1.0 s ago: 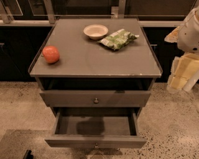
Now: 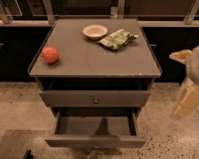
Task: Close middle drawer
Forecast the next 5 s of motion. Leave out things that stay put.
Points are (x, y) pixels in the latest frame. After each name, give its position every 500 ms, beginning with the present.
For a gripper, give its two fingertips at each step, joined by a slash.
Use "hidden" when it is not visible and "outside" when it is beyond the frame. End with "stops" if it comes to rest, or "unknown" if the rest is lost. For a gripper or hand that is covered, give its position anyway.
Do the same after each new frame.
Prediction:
gray drawer with metal knob: (96, 129) (96, 129) (96, 129) (96, 129) (96, 129) (96, 129) (96, 129) (96, 128) (96, 125) (97, 121) (97, 117)
robot gripper: (170, 56)/(174, 116) (159, 92)/(159, 145) (147, 123)/(144, 158) (142, 131)/(138, 154) (138, 140)/(137, 145) (136, 144)/(136, 146) (133, 144)/(133, 146) (127, 147)/(127, 149) (124, 144)/(124, 147) (123, 136)/(123, 138) (123, 128)/(123, 130)

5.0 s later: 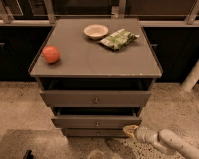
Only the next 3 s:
robot gripper: (123, 128)/(123, 130) (123, 125)/(123, 127) (122, 123)/(122, 125) (121, 120)/(121, 122) (120, 119)/(120, 120) (122, 126)/(122, 128) (123, 134)/(123, 136)

